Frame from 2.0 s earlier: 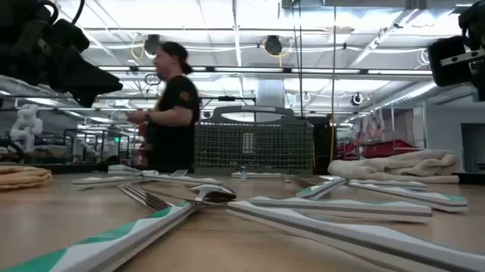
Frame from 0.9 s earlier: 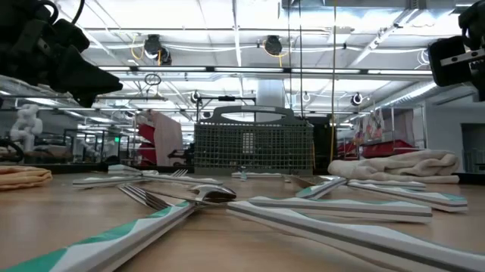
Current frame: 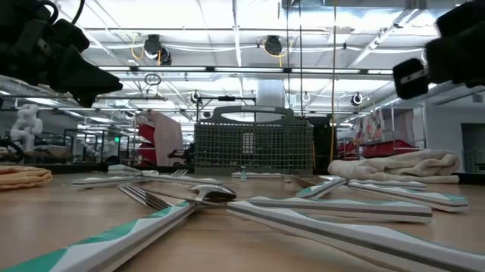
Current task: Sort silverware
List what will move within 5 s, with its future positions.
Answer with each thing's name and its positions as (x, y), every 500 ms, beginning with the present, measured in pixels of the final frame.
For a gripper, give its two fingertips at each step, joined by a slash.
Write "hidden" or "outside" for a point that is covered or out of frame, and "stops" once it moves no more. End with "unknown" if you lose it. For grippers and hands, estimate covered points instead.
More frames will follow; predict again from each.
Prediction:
robot's left gripper: (120, 87)/(117, 82) (124, 88)/(122, 85) (129, 72)/(127, 68) (130, 43)/(129, 36) outside (142, 38)/(145, 34) (119, 52)/(122, 50) (112, 55)/(114, 53) stops
robot's right gripper: (427, 44)/(425, 45) (367, 75)/(367, 75) (368, 63)/(368, 64) (373, 40)/(373, 42) outside (315, 27)/(318, 36) (337, 89)/(335, 99) (305, 143)/(309, 145) (300, 158)/(304, 158) (297, 167)/(301, 168) (308, 193)/(310, 193)

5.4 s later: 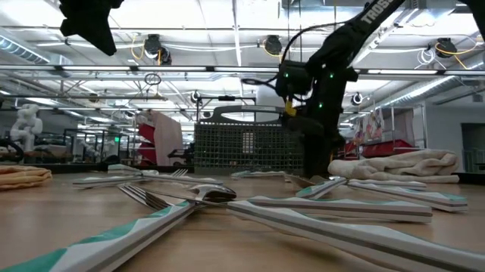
knife with teal and white handle: (292, 175) (308, 165) (336, 157) (311, 82) (300, 71) (296, 80) (286, 101) (280, 118) (282, 135) stops
robot's right gripper: (306, 176)/(306, 176) (323, 162)/(323, 162) (354, 156)/(354, 155) (314, 89)/(314, 88) (320, 59)/(319, 58) (313, 62)/(312, 62) (298, 85)/(297, 85) (295, 97)/(289, 94) (290, 81)/(284, 72) (292, 29)/(298, 18) (300, 76)/(310, 76)

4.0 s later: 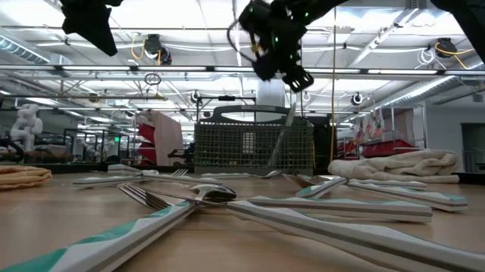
fork with teal and white handle: (312, 180) (312, 180) (312, 180) (312, 180) (312, 180) (312, 180) (312, 177) (310, 169) (295, 151) (260, 117) (233, 77)
robot's left gripper: (114, 56)/(115, 54) (114, 55)/(116, 54) (115, 55)/(116, 54) (113, 55)/(115, 53) (106, 84)/(108, 82) (101, 101)/(103, 98) stops
robot's right gripper: (290, 81)/(284, 72) (292, 29)/(298, 18) (300, 76)/(310, 76) (314, 119)/(340, 117) (300, 148)/(324, 149) (294, 169)/(317, 169) (305, 194)/(310, 194) (311, 183)/(311, 183) (311, 160)/(311, 160) (264, 126)/(264, 126) (237, 86)/(237, 86)

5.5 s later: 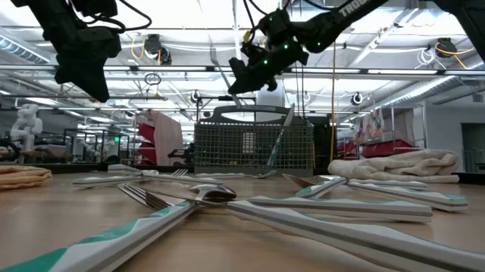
fork with teal and white handle: (224, 73) (222, 97) (230, 111) (235, 144) stops
fork with teal and white handle: (380, 192) (380, 192) (380, 192) (380, 192) (380, 192) (380, 192) (380, 192) (380, 192) (382, 191) (388, 189) (384, 182)
robot's right gripper: (230, 91)/(230, 91) (228, 110)/(228, 110) (237, 125)/(238, 125) (233, 123)/(243, 126) (227, 62)/(236, 70) (329, 116)/(332, 120) (353, 138)/(354, 145) (358, 171)/(376, 175) (354, 194)/(374, 196) (374, 212)/(377, 212) (350, 180)/(350, 180)

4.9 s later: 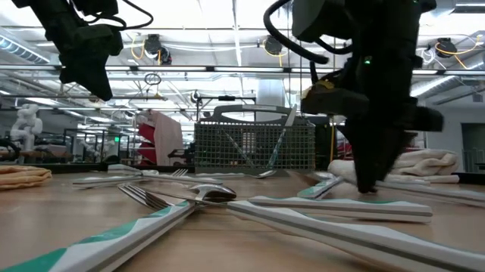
fork with teal and white handle: (393, 187) (348, 161) (319, 144) (295, 128) (262, 107) (227, 80) (229, 77) (229, 100) (230, 123) (231, 129) (231, 136)
spoon with teal and white handle: (371, 181) (344, 150) (329, 144) (317, 144) (318, 155) (336, 177) stops
knife with teal and white handle: (322, 186) (309, 171) (310, 176) (315, 186) (318, 192) stops
robot's right gripper: (360, 191)/(361, 191) (329, 158)/(329, 157) (306, 138)/(306, 138) (283, 123)/(283, 123) (265, 109)/(265, 109) (212, 69)/(212, 69) (230, 75)/(230, 75) (227, 99)/(227, 99) (224, 110)/(228, 112) (224, 79)/(233, 85) (294, 125)/(301, 125)

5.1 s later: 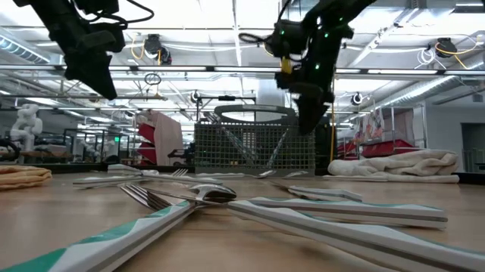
spoon with teal and white handle: (336, 177) (336, 177) (335, 177) (304, 107) (287, 71) (291, 87) (293, 104) (296, 121) (297, 135) stops
robot's right gripper: (300, 136)/(305, 134) (308, 173)/(311, 169) (322, 187)/(322, 186) (285, 116)/(285, 116) (281, 56)/(281, 56) (291, 75)/(291, 75) (304, 79)/(304, 79) (299, 99)/(300, 100) (297, 83)/(306, 89) (283, 91)/(293, 102) (267, 143)/(281, 152)

